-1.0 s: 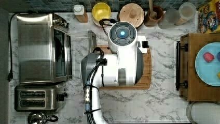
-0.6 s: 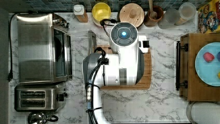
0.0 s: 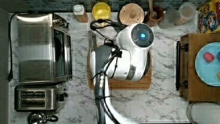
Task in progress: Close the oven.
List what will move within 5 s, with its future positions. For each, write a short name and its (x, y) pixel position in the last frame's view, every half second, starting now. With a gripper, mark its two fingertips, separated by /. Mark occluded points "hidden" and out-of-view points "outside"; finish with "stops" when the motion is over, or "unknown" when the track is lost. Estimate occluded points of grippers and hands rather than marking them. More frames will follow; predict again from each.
glass toaster oven door: (82, 55) (82, 55) (82, 55) (82, 55) (82, 55) (82, 55) (82, 55) (82, 55) (82, 55) (79, 55) (76, 55)
gripper: (117, 46)/(113, 45) (116, 46)/(113, 46) (115, 53)/(112, 53) (113, 52)/(111, 52) (105, 56)/(103, 56) (99, 56)/(96, 56) (99, 59)/(96, 59) (98, 59)/(95, 59) (97, 60)/(95, 59) (92, 57)/(89, 58) (87, 55)/(84, 56)

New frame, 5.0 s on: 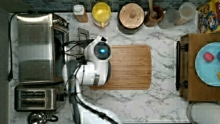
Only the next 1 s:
glass toaster oven door: (76, 55) (71, 55) (61, 55)
gripper: (87, 55)/(84, 56) (79, 54)/(77, 55) (62, 54)/(59, 55)

